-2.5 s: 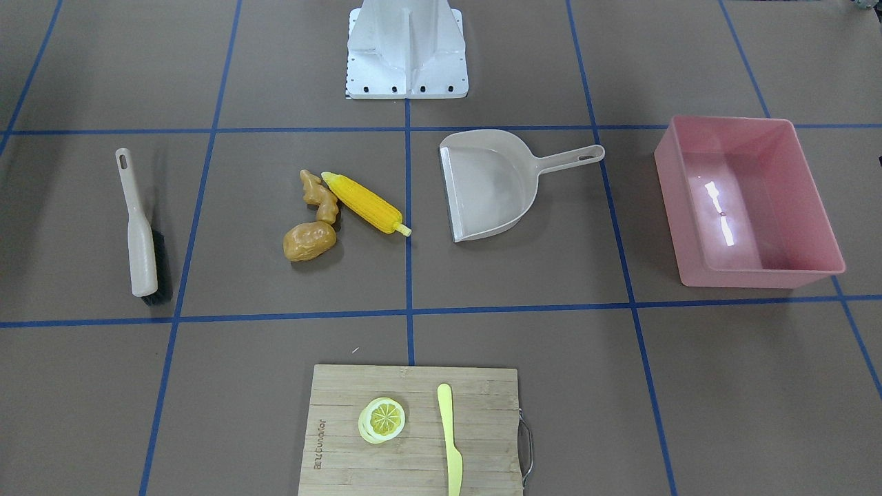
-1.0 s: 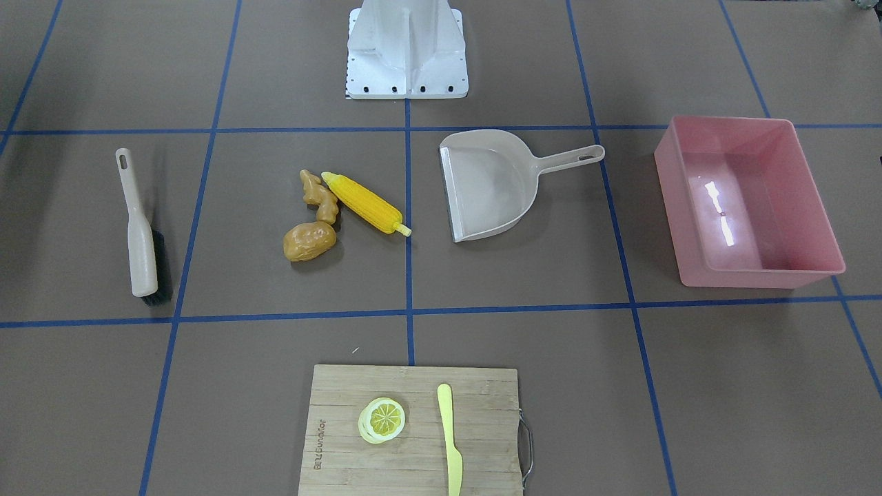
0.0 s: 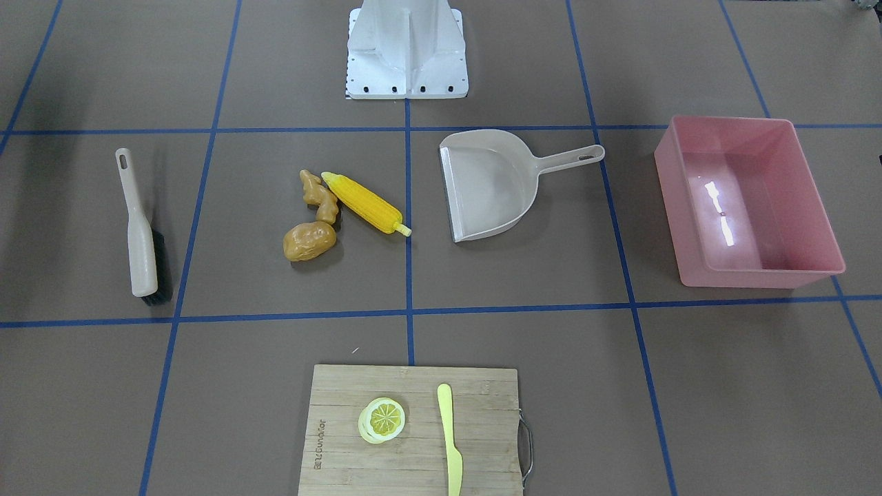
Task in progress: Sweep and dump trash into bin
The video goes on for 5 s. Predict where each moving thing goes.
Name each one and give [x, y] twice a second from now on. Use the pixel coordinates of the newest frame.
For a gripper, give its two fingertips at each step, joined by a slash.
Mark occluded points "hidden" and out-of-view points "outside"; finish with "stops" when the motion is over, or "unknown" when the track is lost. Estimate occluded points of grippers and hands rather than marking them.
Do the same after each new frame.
white brush with black bristles: [141, 234] [141, 234] [141, 234] [141, 234] [139, 236] [127, 243] [116, 251] [114, 255] [135, 256] [152, 253] [157, 241]
robot's left gripper: outside/[877, 162] outside/[877, 155] outside/[877, 156] [857, 185]/[794, 163] [717, 172]/[665, 136] [623, 163]/[589, 125] [581, 177]/[562, 138] [574, 188]/[559, 151] [569, 189]/[556, 152] [564, 197]/[552, 160] [559, 190]/[553, 171]
robot's right gripper: outside [73, 176]/[18, 188] [138, 168]/[88, 181] [157, 165]/[109, 177] [149, 169]/[130, 174] [140, 170]/[126, 174] [127, 178]/[112, 182] [128, 183]/[113, 188] [157, 186]/[142, 190] [165, 167]/[150, 173] [151, 165]/[136, 171]

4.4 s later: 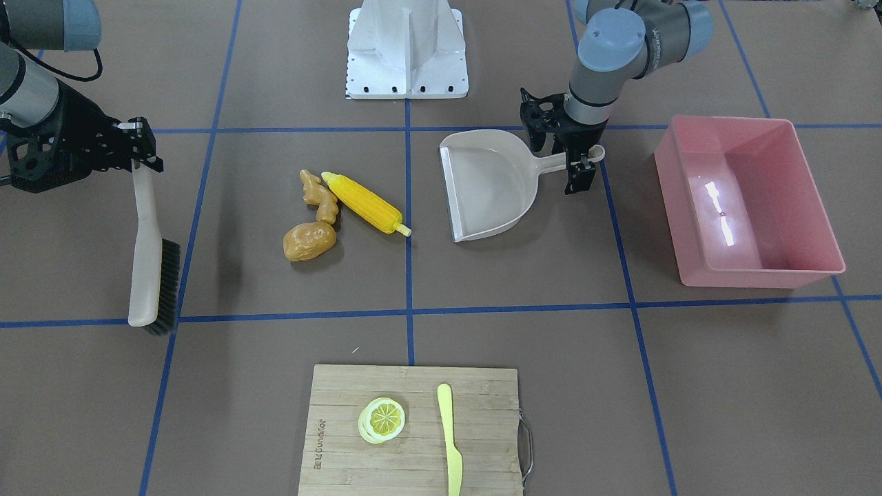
white brush with black bristles: [150, 256] [156, 244] [161, 232] [167, 220] [203, 214] [240, 208] [257, 207] [269, 207] [301, 205] [335, 202] [369, 200]
white dustpan: [500, 180] [502, 181] [503, 182] [504, 183] [500, 195] [496, 207] [486, 215] [475, 221] [470, 221] [466, 219] [462, 218]
yellow corn cob: [365, 203] [365, 203] [365, 203] [365, 203] [365, 203] [365, 203] [365, 203] [365, 203] [372, 196] [379, 189] [387, 181]
tan ginger root: [320, 197] [320, 197] [320, 197] [320, 197] [320, 197] [320, 197] [320, 197] [320, 197] [326, 197] [334, 197] [341, 197]
brown potato: [309, 241] [309, 241] [309, 241] [309, 241] [309, 241] [309, 241] [310, 241] [311, 241] [339, 238] [368, 234] [398, 230]
robot's left gripper: [565, 194]/[553, 158] [561, 195]/[553, 167] [557, 185]/[552, 167] [574, 183]/[570, 170] [580, 185]/[577, 171] [562, 200]/[558, 186] [544, 213]/[540, 198] [532, 218]/[528, 204] [524, 215]/[521, 201] stops
robot's right gripper: [168, 169]/[153, 174] [151, 165]/[137, 171] [156, 145]/[144, 151] [199, 126]/[187, 131] [253, 129]/[242, 134] [261, 128]/[249, 132] [268, 129]/[257, 133] [288, 130]/[277, 134] [313, 126]/[302, 129] [345, 120]/[334, 124] [376, 120]/[364, 124]

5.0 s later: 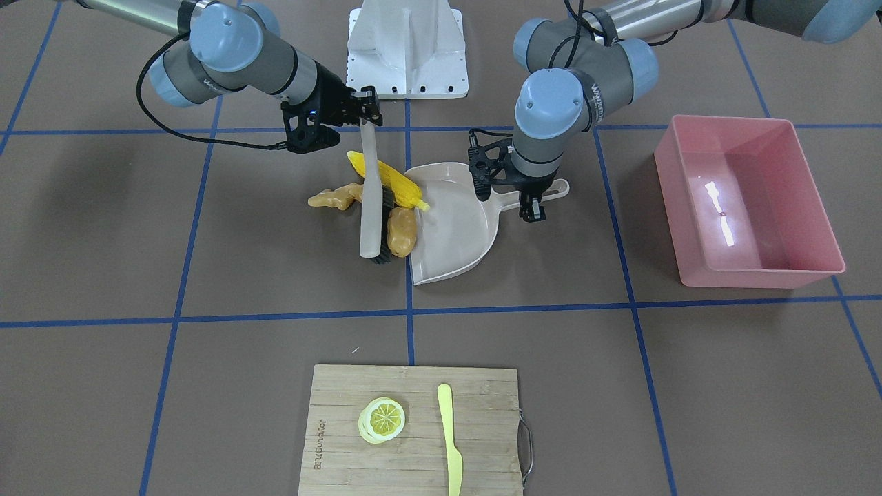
white brush with black bristles: [372, 200] [372, 204] [330, 198] [284, 192] [316, 163] [346, 138] [367, 144] [387, 150] [384, 159] [369, 170] [321, 184]
yellow corn cob: [387, 180] [386, 180] [384, 182] [382, 185] [385, 184] [388, 183] [397, 181] [406, 179] [411, 178] [413, 178] [431, 180]
tan ginger root: [342, 197] [342, 197] [343, 198] [345, 200] [356, 201] [369, 201] [397, 204] [424, 207] [432, 208] [428, 207] [445, 210]
brown potato: [401, 230] [426, 230] [429, 231] [430, 233] [428, 232] [426, 232] [434, 239] [441, 246] [443, 248] [443, 249] [471, 253]
robot's right gripper: [379, 120]/[368, 123] [387, 122]/[374, 125] [328, 128]/[316, 130] [306, 96]/[294, 98] [324, 68]/[312, 69] [358, 59]/[345, 60] [386, 63]/[373, 65] [409, 68]/[396, 70] [410, 71]/[397, 73] [389, 83]/[376, 83] [340, 111]/[326, 111]

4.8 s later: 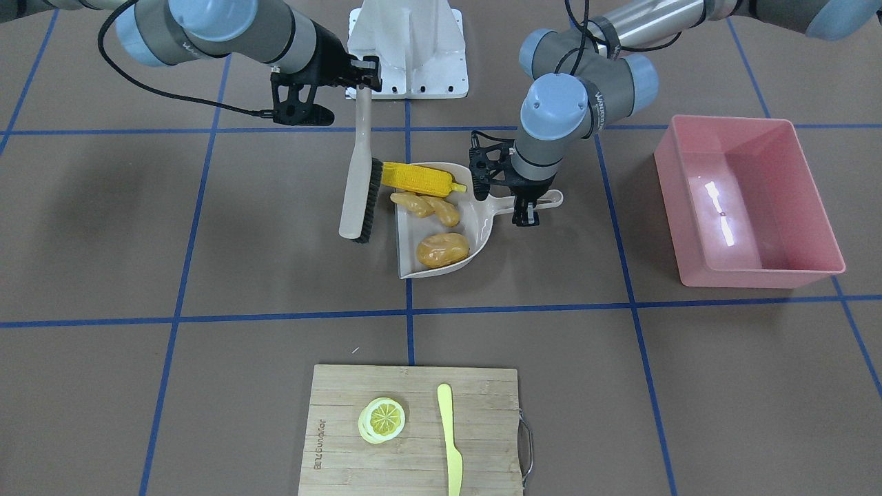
white brush with black bristles: [361, 176] [274, 193] [186, 209] [120, 221] [109, 224] [97, 226] stops
white dustpan: [452, 216] [499, 226] [546, 237] [607, 235] [707, 201] [807, 168] [857, 143] [862, 127] [849, 121] [837, 115] [824, 112]
yellow corn cob: [415, 178] [451, 182] [487, 186] [543, 184] [653, 164] [763, 145] [816, 128] [817, 113] [800, 104] [784, 96] [769, 93]
tan ginger root: [426, 207] [469, 215] [512, 223] [574, 222] [688, 199] [802, 176] [855, 154] [853, 135] [835, 125] [817, 115] [800, 113]
brown potato: [442, 249] [504, 257] [566, 265] [611, 270] hidden hidden hidden hidden hidden hidden [856, 122]
robot's left gripper: [511, 224]/[509, 210] [510, 231]/[507, 217] [557, 238]/[552, 222] [687, 234]/[675, 216] [826, 185]/[807, 169] outside/[869, 137] outside outside/[881, 90] outside/[878, 73] outside/[875, 62] [864, 76]/[851, 64]
robot's right gripper: [368, 95]/[355, 95] [291, 135]/[278, 136] [189, 140]/[176, 143] [139, 143]/[125, 146] [121, 163]/[106, 164] [120, 168]/[88, 171] [110, 172]/[61, 174] [39, 193]/outside outside outside outside

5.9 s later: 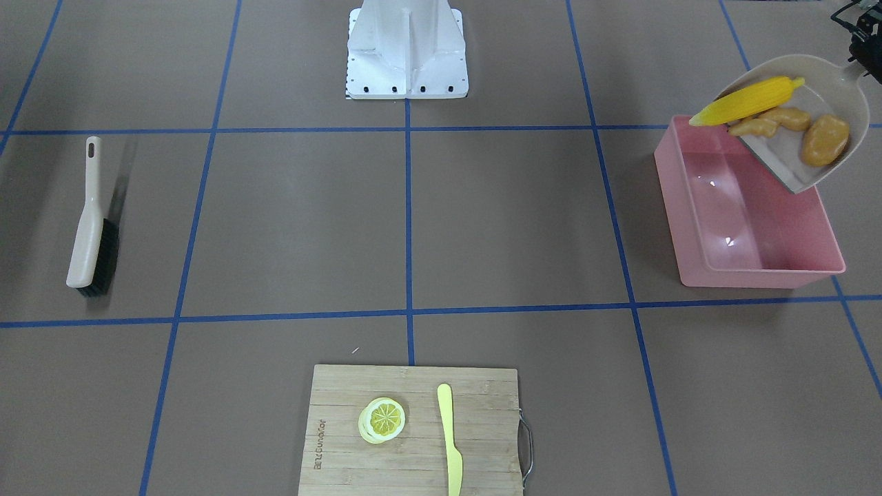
white dustpan: [801, 116] [801, 118] [801, 120] [806, 120] [811, 121] [812, 123] [764, 145] [716, 166] [668, 185] [612, 171] [556, 157]
yellow corn cob: [747, 101] [744, 156] [741, 207] [740, 215] [739, 223] [737, 230] stops
tan ginger root: [770, 123] [753, 162] [737, 198] [729, 196] [721, 195] [714, 193] stops
brown potato: [824, 141] [782, 198] [744, 251] [742, 254] stops
robot's left gripper: [858, 73]/[846, 61] [862, 75]/[851, 63] [866, 69]/[855, 56] [868, 57]/[857, 43] outside/[878, 33] outside/[878, 44] [860, 78]/[842, 66] [826, 126]/[807, 113] [737, 151]/[723, 136] [644, 160]/[637, 145] [595, 153]/[591, 139]

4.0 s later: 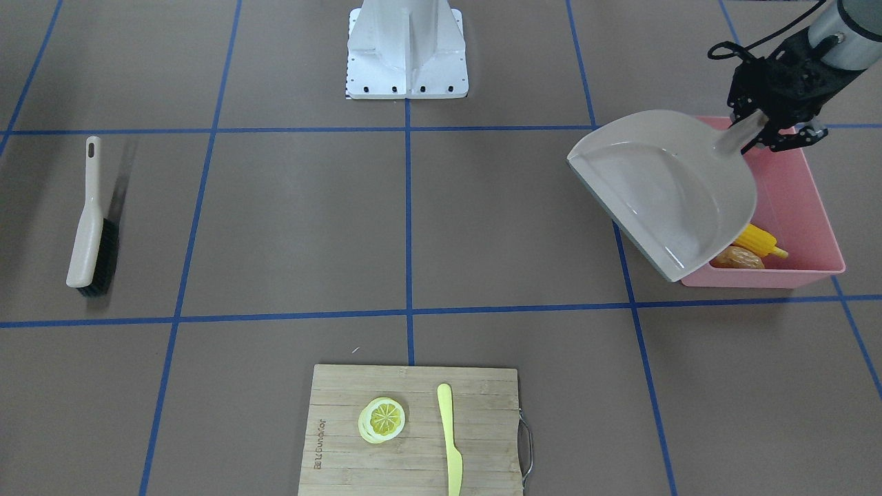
white dustpan: [673, 186] [617, 172] [561, 159] [521, 152] [521, 165] [521, 177] [522, 191] [524, 211] [526, 229] stops
robot's left gripper: [746, 150]/[731, 135] [650, 160]/[643, 144] [598, 154]/[594, 139] [571, 164]/[569, 150] [564, 173]/[561, 159] [567, 182]/[565, 169] [588, 200]/[585, 186] [590, 222]/[587, 208] [589, 232]/[586, 217] [596, 245]/[588, 207] [625, 246]/[610, 201]

